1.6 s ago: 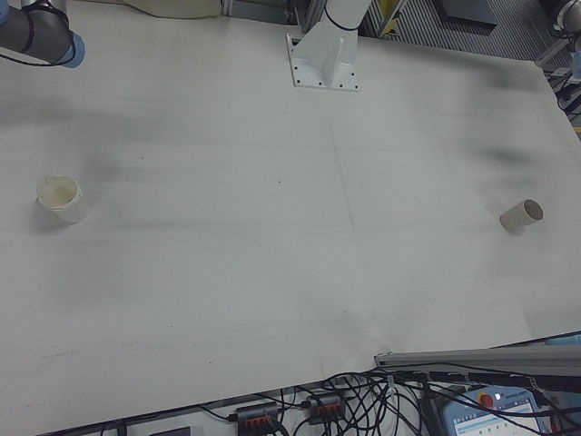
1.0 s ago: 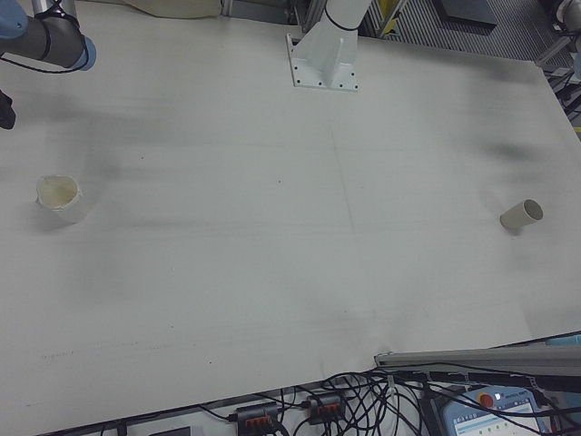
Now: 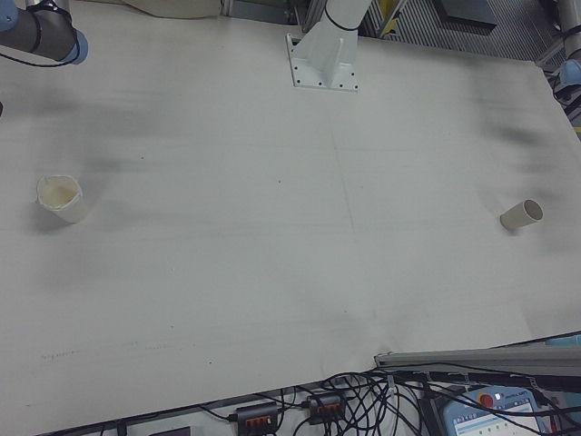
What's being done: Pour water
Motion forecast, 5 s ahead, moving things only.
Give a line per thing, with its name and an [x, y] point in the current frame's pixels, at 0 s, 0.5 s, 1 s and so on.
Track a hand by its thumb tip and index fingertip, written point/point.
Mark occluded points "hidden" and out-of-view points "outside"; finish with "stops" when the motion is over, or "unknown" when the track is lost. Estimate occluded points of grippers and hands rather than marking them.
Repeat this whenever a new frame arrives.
right robot hand: outside outside outside [545, 170]/[579, 230] [541, 181]/[579, 235] [535, 184]/[578, 235] [530, 183]/[573, 234] [524, 182]/[568, 234] [518, 185]/[559, 236] [512, 188]/[550, 239] [506, 191]/[541, 240]

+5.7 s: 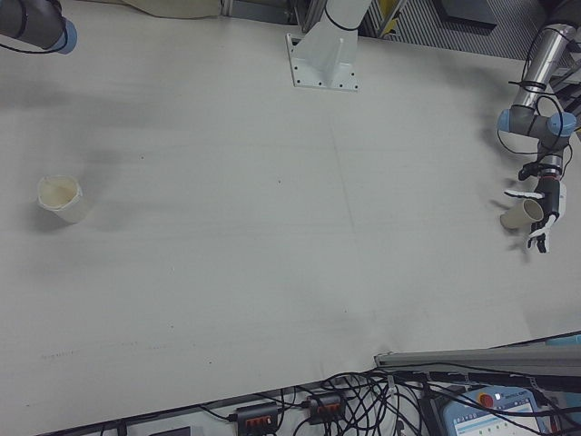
narrow off-white paper cup: [521, 214] [521, 212] [524, 210] [527, 209] [531, 205] [535, 199] [538, 193] [540, 190] stops
left robot hand: outside outside outside outside outside outside outside outside [78, 166]/[32, 253] [52, 149]/[0, 238] [59, 154]/[0, 238]
right robot hand: [505, 192]/[529, 237] [505, 189]/[525, 220] [507, 192]/[527, 216] [511, 198]/[531, 215] [514, 196]/[535, 211] [519, 190]/[539, 204] [523, 185]/[543, 199] [525, 183]/[545, 196] stops

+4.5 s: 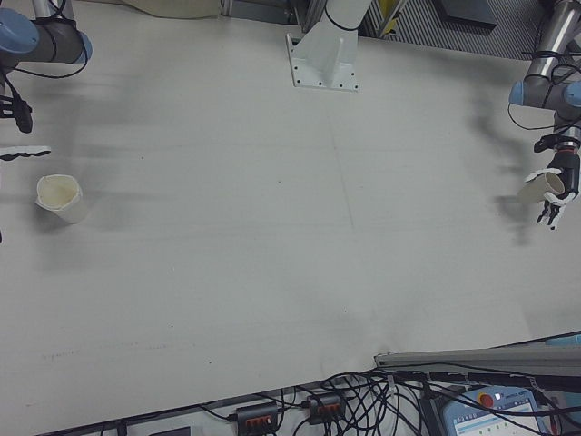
wide white paper cup with crumpled rim: [62, 199] [62, 199] [62, 199] [62, 199] [62, 199] [63, 199] [62, 199] [62, 198] [60, 194] [57, 189] [55, 186]
left robot hand: [51, 149]/[0, 238] [59, 153]/[0, 238] [68, 158]/[4, 238] [85, 161]/[31, 239] [95, 165]/[47, 239] [100, 169]/[55, 240] [98, 170]/[57, 232] [94, 167]/[62, 220] [91, 166]/[62, 209] [90, 167]/[59, 199] [90, 168]/[56, 193]

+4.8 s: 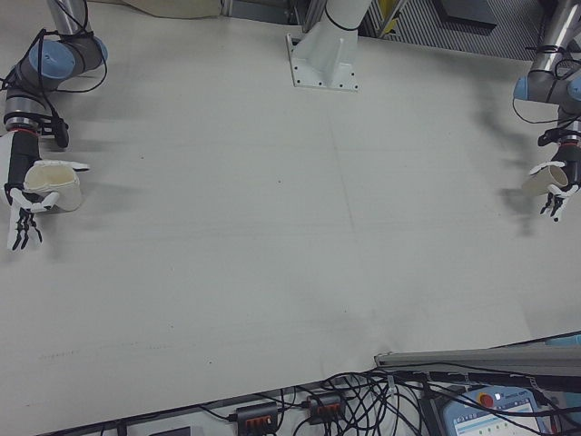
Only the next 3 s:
wide white paper cup with crumpled rim: [55, 186] [55, 187] [54, 187] [56, 188] [138, 171] [220, 155] [298, 140]
narrow off-white paper cup: [545, 181] [529, 184] [514, 188] [498, 191] [450, 176] [402, 161] [357, 146]
left robot hand: [89, 167]/[57, 193] [92, 169]/[55, 193] [94, 170]/[54, 193] [99, 171]/[54, 193] [176, 159]/[140, 179] [253, 146]/[225, 165] [325, 134]/[306, 152]
right robot hand: [529, 173]/[548, 186] [515, 175]/[531, 189] [501, 177]/[515, 192] [485, 178]/[497, 194] [446, 162]/[445, 176] [406, 146]/[392, 158] [369, 131]/[343, 141]

